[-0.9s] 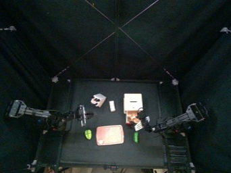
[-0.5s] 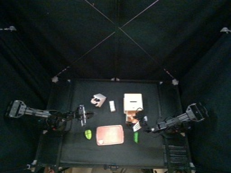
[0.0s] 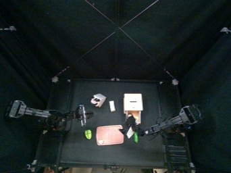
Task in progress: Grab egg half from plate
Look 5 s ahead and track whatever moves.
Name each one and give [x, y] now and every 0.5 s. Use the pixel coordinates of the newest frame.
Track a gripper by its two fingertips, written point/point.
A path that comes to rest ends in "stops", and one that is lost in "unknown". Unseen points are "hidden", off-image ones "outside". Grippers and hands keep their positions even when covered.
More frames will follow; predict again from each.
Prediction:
robot's right gripper: [120, 130]/[124, 124] [111, 140]/[115, 134] [103, 143]/[107, 137] [99, 145]/[103, 139] stops

